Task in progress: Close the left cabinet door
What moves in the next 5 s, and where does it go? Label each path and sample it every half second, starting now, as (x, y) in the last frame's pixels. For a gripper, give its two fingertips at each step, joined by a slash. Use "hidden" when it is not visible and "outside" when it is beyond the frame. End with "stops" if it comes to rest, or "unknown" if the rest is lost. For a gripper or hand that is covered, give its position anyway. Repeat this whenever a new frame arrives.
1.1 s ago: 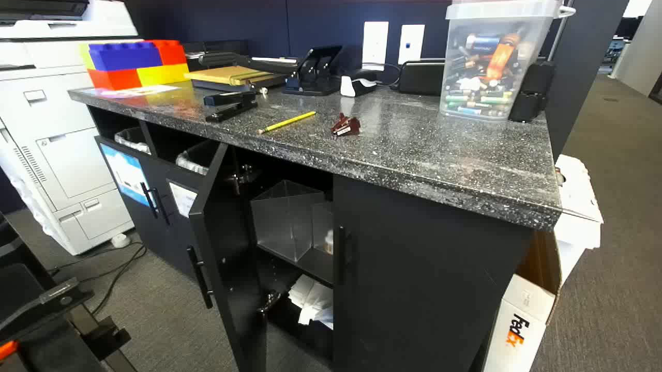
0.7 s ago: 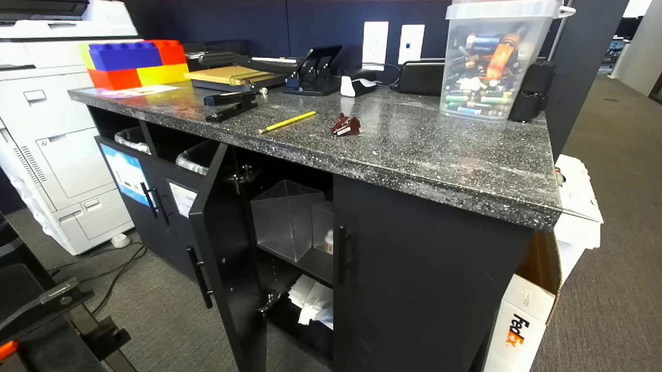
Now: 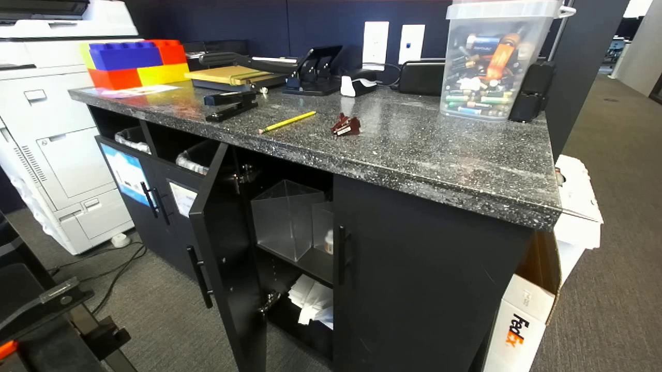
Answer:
black cabinet door: (231, 265) (231, 265) (231, 265) (231, 265) (232, 265) (237, 266) (260, 266) (284, 257) (289, 254) stops
gripper: outside (52, 117)/(33, 100) (70, 242)/(64, 203) (138, 253)/(130, 213) (171, 244)/(162, 209) (201, 226)/(192, 193) (252, 214)/(241, 184) (265, 175)/(251, 157) (270, 189)/(257, 171) (202, 211)/(188, 187) (112, 220)/(94, 190)

